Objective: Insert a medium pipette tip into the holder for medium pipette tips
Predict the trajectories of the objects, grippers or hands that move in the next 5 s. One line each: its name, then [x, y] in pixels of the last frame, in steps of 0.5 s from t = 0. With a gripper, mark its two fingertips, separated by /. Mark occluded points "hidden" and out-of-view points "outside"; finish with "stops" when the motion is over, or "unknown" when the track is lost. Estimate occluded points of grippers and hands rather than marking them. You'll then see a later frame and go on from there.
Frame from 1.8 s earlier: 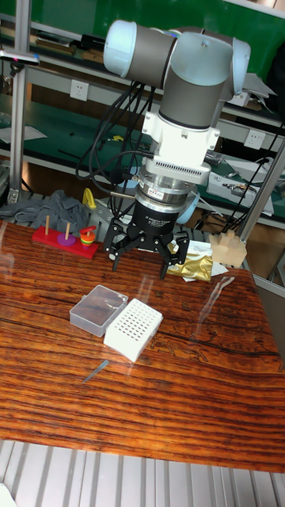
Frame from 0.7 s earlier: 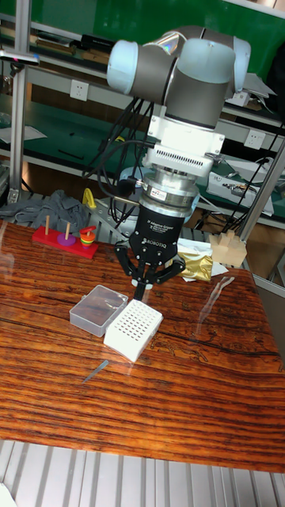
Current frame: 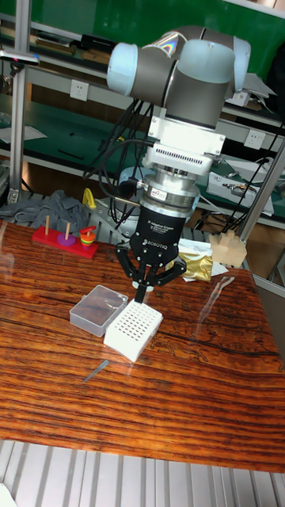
black two-finger gripper: [137, 302]/[140, 303] [138, 308]/[141, 309] [138, 315]/[142, 316] [127, 318]/[130, 319] [115, 320]/[119, 321] [109, 321]/[112, 322] [109, 320]/[112, 320] [110, 318]/[113, 319] [110, 317]/[113, 318] [110, 318]/[114, 319] [111, 322]/[114, 324]

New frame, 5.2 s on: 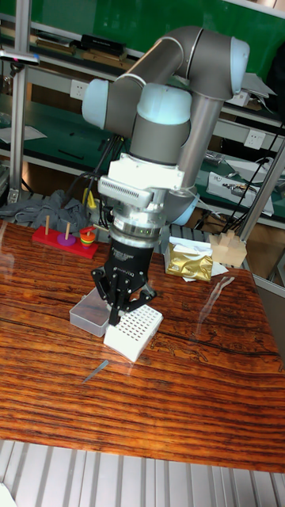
red toy ring: [88, 229] [88, 229] [88, 229] [87, 230] [86, 231] hidden hidden hidden hidden hidden [77, 228]
black two-finger gripper: [111, 324]/[114, 325] [106, 345]/[110, 347] [101, 368]/[105, 370] [96, 387]/[100, 389] [90, 399]/[93, 401] [81, 397]/[84, 399] [81, 389]/[85, 391] [93, 383]/[96, 384] [101, 377]/[104, 379] [97, 374]/[100, 375] [94, 371]/[98, 372]

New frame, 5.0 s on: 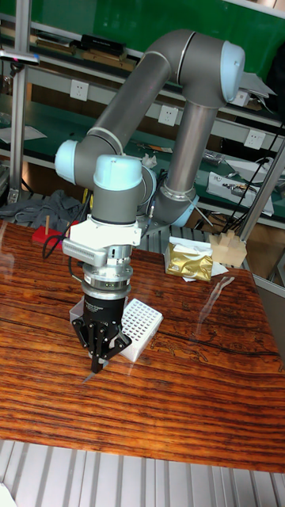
black two-finger gripper: [94, 371]/[98, 372] [94, 364]/[98, 366] [96, 360]/[99, 362] [102, 357]/[105, 359] [99, 356]/[102, 358] [97, 356]/[100, 357] [86, 356]/[89, 357] [82, 356]/[85, 357] [83, 355]/[86, 357] [91, 355]/[94, 356] [97, 363]/[100, 364]

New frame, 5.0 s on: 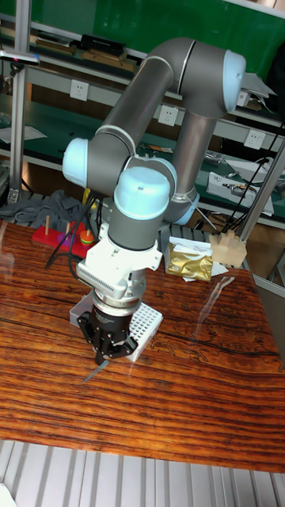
black two-finger gripper: [97, 363]/[100, 364] [93, 360]/[96, 361] [90, 357]/[94, 359] [91, 357]/[94, 359] [89, 358]/[96, 362] [86, 360]/[97, 366] [84, 361]/[99, 369] [85, 364]/[101, 372] [85, 372]/[97, 379] [84, 382]/[91, 386] [84, 389]/[90, 392]

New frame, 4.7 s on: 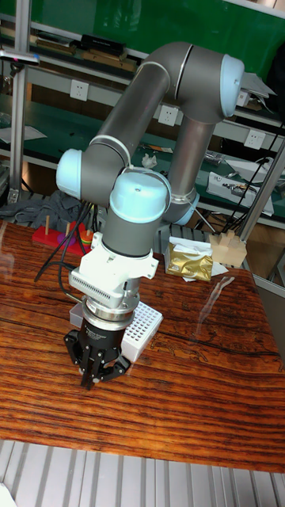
black two-finger gripper: [83, 386]/[89, 389] [85, 391]/[90, 394] [87, 392]/[91, 394] [87, 386]/[91, 389] [90, 381]/[93, 383] [92, 378]/[96, 380] [93, 379]/[97, 381] [94, 379]/[98, 381] [96, 375]/[101, 378] [99, 370]/[104, 373] [97, 367]/[105, 372]

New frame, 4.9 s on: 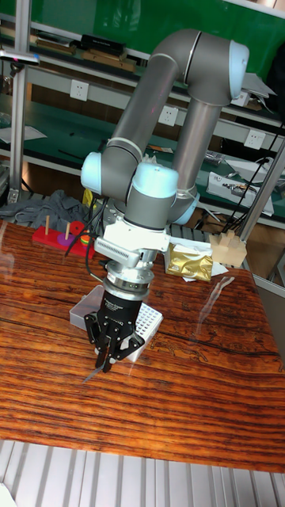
black two-finger gripper: [98, 368]/[106, 372] [97, 367]/[105, 371] [96, 366]/[105, 371] [95, 366]/[104, 371] [95, 366]/[104, 372] [94, 367]/[103, 372] [96, 368]/[103, 372] [96, 368]/[102, 371] [96, 367]/[101, 370] [96, 367]/[101, 369] [96, 365]/[101, 367]

